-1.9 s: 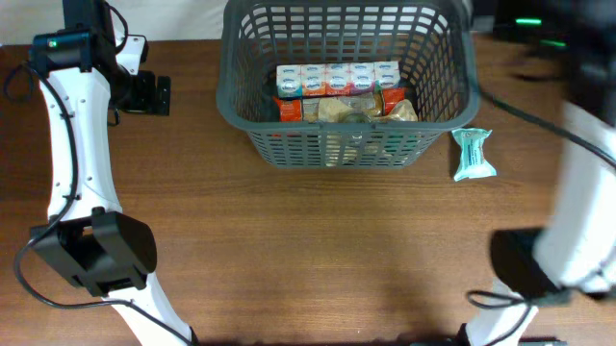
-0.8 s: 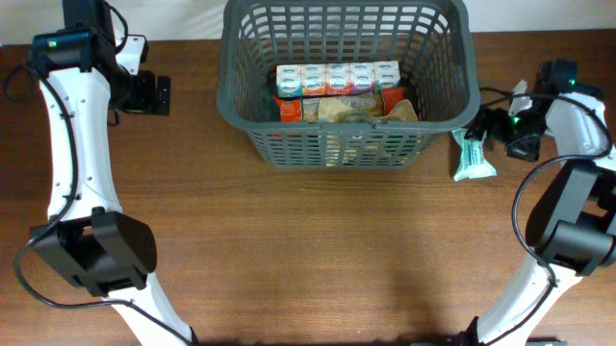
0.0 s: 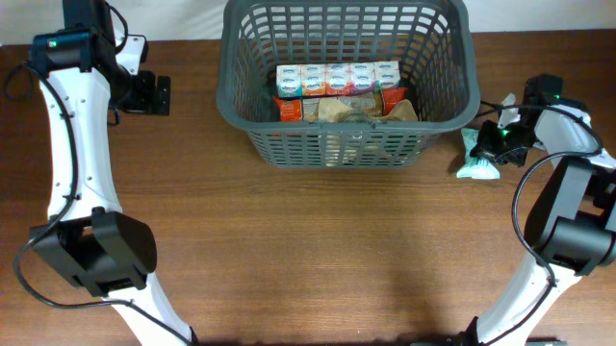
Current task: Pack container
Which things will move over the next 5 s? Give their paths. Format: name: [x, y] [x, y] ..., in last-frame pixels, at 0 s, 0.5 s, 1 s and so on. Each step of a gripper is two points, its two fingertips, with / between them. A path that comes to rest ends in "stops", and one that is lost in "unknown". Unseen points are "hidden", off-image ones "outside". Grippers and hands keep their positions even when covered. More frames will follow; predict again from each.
teal wipes packet: [477, 154] [513, 88] [446, 35] [357, 81] [314, 118] [297, 143] stops
right gripper: [471, 152]/[484, 157] [506, 82]/[516, 92] [445, 22]/[458, 48] [357, 79]/[367, 94] [318, 109]/[330, 118] [310, 115]/[329, 121] outside outside outside outside outside

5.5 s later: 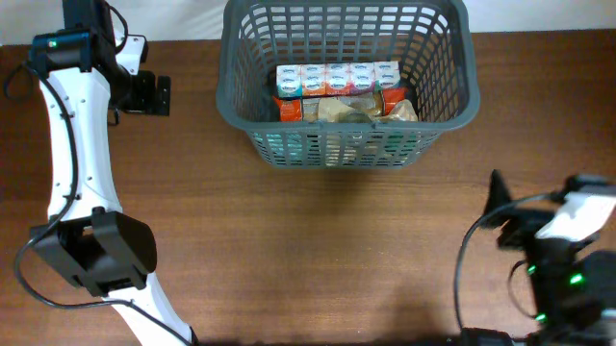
left gripper: [165, 79]/[164, 113] [165, 79]/[164, 113] [165, 79]/[164, 113] [153, 75]/[168, 105] [124, 65]/[178, 84] [94, 56]/[189, 63] [126, 154]/[206, 160] [148, 195]/[217, 201] [157, 204]/[221, 210] [162, 208]/[224, 215] [162, 208]/[224, 215]
right gripper: [496, 170]/[577, 177] [459, 209]/[524, 213] [444, 217]/[503, 220] stops

